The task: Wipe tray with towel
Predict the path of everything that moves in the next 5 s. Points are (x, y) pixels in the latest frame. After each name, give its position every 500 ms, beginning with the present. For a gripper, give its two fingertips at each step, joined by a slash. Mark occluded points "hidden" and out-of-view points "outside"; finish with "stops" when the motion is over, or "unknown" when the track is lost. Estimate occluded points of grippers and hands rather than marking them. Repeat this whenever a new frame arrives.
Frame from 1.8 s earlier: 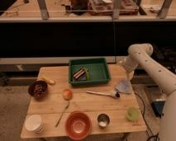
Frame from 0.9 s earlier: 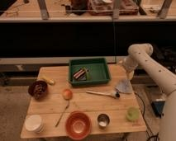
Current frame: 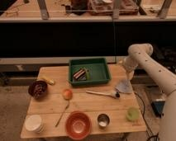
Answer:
blue-grey towel: (124, 87) (124, 87) (124, 87) (124, 87) (124, 87) (123, 90) (123, 84) (119, 71) (109, 65) (99, 65) (98, 70)
robot's right gripper: (126, 79)/(115, 66) (126, 79)/(116, 66) (127, 82)/(117, 70) (128, 87)/(119, 75) (128, 92)/(121, 80) (124, 88)/(122, 85) (124, 84)/(124, 83) (123, 70)/(122, 69) (109, 61)/(108, 60) (103, 62)/(102, 61) (101, 66)/(100, 65)

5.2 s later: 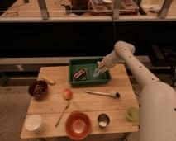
blue-grey towel: (97, 72) (94, 77) (94, 76) (94, 74) (94, 72) (92, 72) (91, 74) (93, 77) (92, 77) (88, 80) (90, 76)
robot's right gripper: (99, 70)/(98, 69) (96, 75)/(95, 74) (96, 74)/(95, 73) (99, 70)/(99, 69) (97, 67)/(97, 66) (94, 69)/(93, 69) (94, 72)/(93, 72) (96, 70)/(95, 69) (94, 76)/(94, 76) (92, 82)/(90, 74) (93, 76)/(91, 72)

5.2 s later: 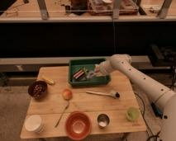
blue-grey towel: (91, 74) (93, 75) (96, 73) (95, 71) (92, 72) (93, 77) (96, 79) (94, 74) (91, 70) (92, 75) (95, 78)
robot's right gripper: (94, 73)/(94, 72) (97, 74)/(96, 73) (99, 72)/(98, 71) (98, 69)/(98, 68) (92, 69)/(92, 68) (94, 77)/(94, 76) (99, 78)/(99, 77) (98, 71)/(97, 70) (94, 67)/(93, 67) (94, 72)/(94, 72) (99, 79)/(98, 79)

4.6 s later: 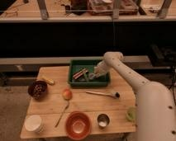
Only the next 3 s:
blue-grey towel: (92, 76) (96, 79) (98, 76) (96, 69) (90, 72) (95, 74) (99, 75)
robot's right gripper: (95, 75)/(94, 74) (100, 80)/(99, 79) (101, 74)/(101, 73) (100, 67)/(99, 66) (92, 71)/(91, 70) (95, 75)/(95, 74) (102, 73)/(102, 72)

